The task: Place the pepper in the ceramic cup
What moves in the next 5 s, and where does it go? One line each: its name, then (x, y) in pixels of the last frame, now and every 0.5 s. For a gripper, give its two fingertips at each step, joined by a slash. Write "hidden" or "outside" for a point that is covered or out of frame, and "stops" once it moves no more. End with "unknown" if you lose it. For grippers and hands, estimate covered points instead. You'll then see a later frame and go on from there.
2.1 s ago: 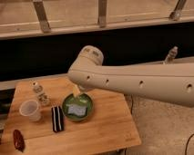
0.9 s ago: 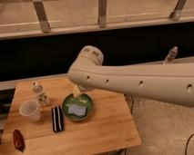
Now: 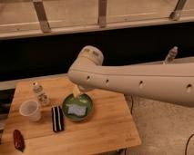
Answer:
robot's right gripper: (77, 96)/(99, 85) (76, 94)/(97, 83) (55, 92)/(75, 77) (38, 98)/(59, 80) (38, 98)/(58, 81) (21, 114)/(43, 93) (17, 118)/(39, 96) (10, 129)/(32, 105) outside/(25, 128) outside/(26, 130) outside/(18, 135)

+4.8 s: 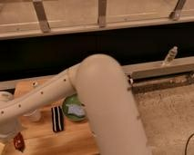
dark red pepper: (19, 141) (19, 141) (19, 141) (18, 141) (17, 142) (14, 142) (12, 127) (8, 106) (7, 100) (8, 101) (10, 100)
robot's right gripper: outside/(23, 132) outside/(17, 137) outside/(23, 139) outside/(20, 142) (11, 152)/(15, 148) (10, 151)/(13, 148) (6, 141)/(10, 137) (11, 114)/(14, 111) (5, 104)/(8, 101) (7, 108)/(10, 105) (12, 107)/(15, 104)

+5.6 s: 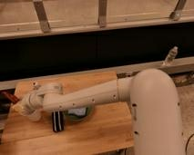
dark red pepper: (12, 98) (15, 100) (23, 106) (25, 106) stops
robot's right gripper: (12, 107)/(17, 101) (7, 113)/(22, 96) (6, 115)/(24, 95) (6, 115)/(24, 95) (6, 114)/(24, 94) (6, 114)/(24, 94) (6, 114)/(24, 94) (12, 109)/(30, 89) (15, 107)/(34, 87) (14, 107)/(33, 87) (21, 105)/(40, 86)

